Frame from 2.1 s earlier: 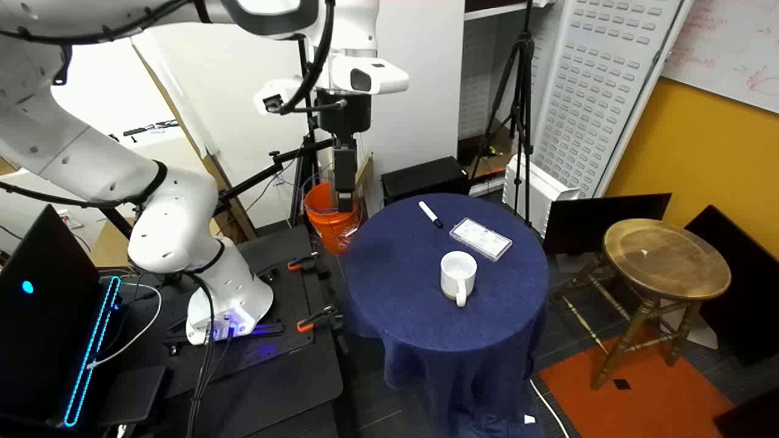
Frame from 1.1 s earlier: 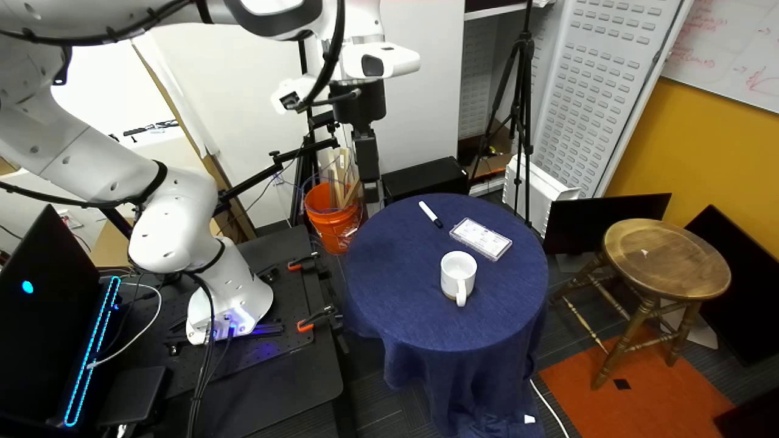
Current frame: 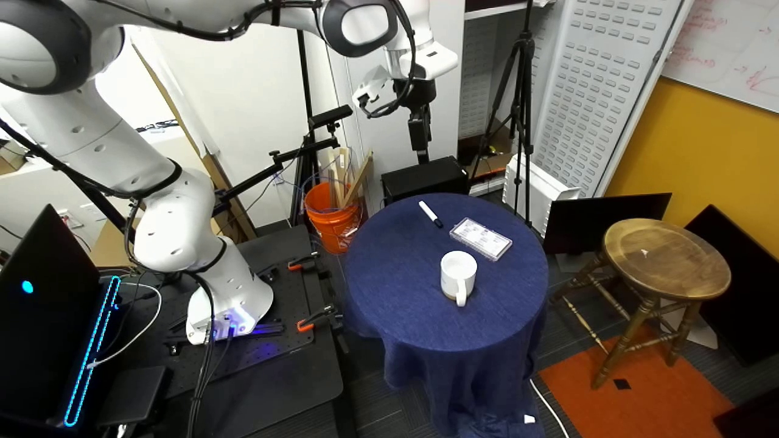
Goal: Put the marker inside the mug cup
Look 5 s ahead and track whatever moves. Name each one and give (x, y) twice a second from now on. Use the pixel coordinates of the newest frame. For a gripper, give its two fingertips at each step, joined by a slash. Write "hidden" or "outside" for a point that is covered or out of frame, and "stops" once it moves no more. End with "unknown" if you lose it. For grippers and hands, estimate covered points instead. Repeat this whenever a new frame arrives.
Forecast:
gripper: (426, 162)/(428, 142) (430, 153)/(433, 134) (428, 150)/(432, 133) (425, 151)/(429, 132) (418, 152)/(422, 130) (417, 151)/(426, 129) (417, 148)/(431, 126) (419, 162)/(436, 144) (419, 168)/(437, 151) (419, 174)/(438, 158) (417, 193)/(436, 179)

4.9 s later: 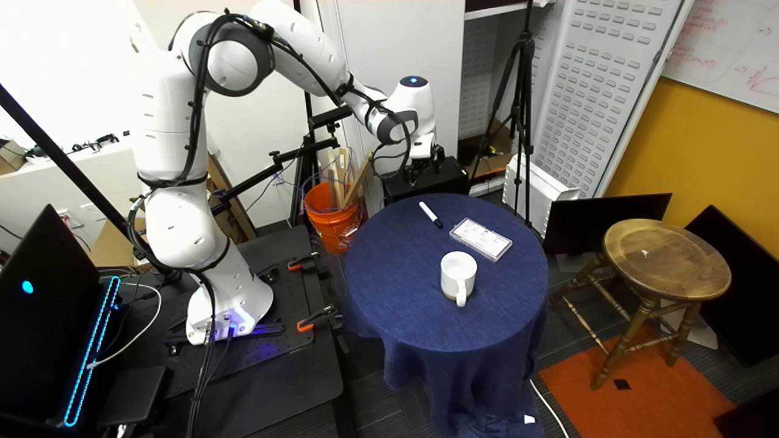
gripper: (417, 189)/(437, 174) (418, 201)/(438, 188) (418, 208)/(439, 197) (422, 211)/(443, 200) (424, 214)/(444, 203) (425, 215)/(443, 206) (426, 215)/(442, 207) (430, 214)/(438, 210) (432, 213)/(436, 211) (432, 211)/(436, 208) (434, 206)/(439, 203)

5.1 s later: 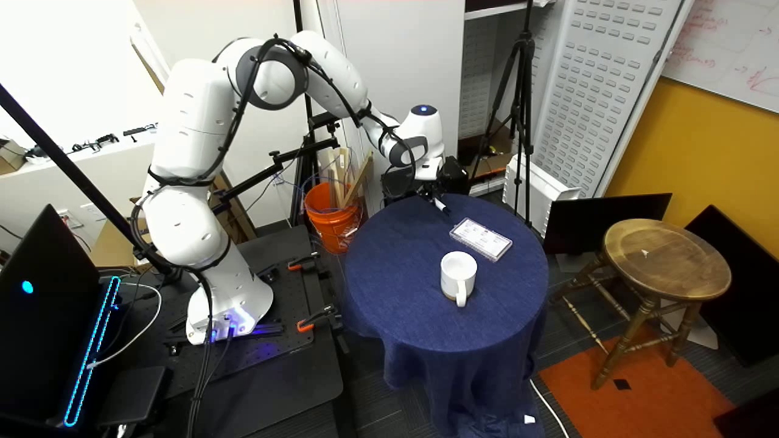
white marker with black cap: (438, 203) (442, 199) (441, 192) (436, 192) (438, 195) (447, 202) (452, 212) (453, 222) (456, 232) (461, 241) (464, 248)
gripper: (435, 205)/(440, 202) (438, 200)/(443, 197) (439, 195)/(444, 192) (434, 195)/(440, 193) (437, 199)/(444, 196) (447, 206)/(454, 203) (452, 219)/(459, 217) (451, 229)/(459, 227) (455, 239)/(463, 236) (464, 246)/(471, 243) (465, 254)/(472, 252)

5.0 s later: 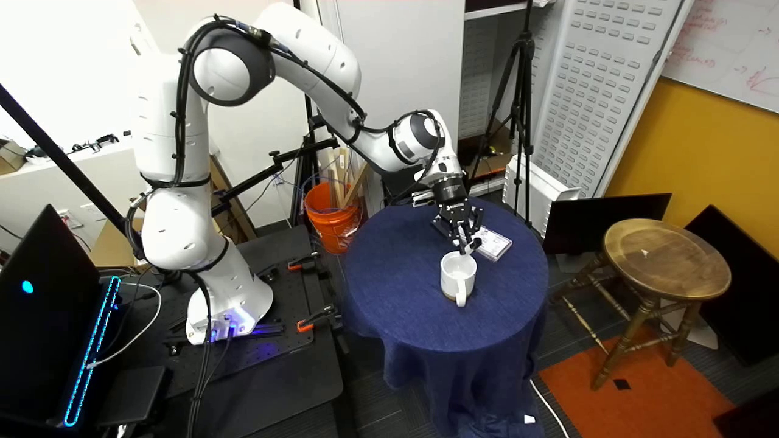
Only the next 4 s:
white marker with black cap: (464, 248) (463, 259) (461, 268) (458, 274) stops
gripper: (465, 254)/(472, 252) (462, 262)/(470, 260) (452, 262)/(476, 256) (449, 256)/(481, 247) (454, 240)/(487, 229) (461, 222)/(492, 204) (464, 206)/(490, 185) (459, 193)/(484, 174) (456, 190)/(480, 171)

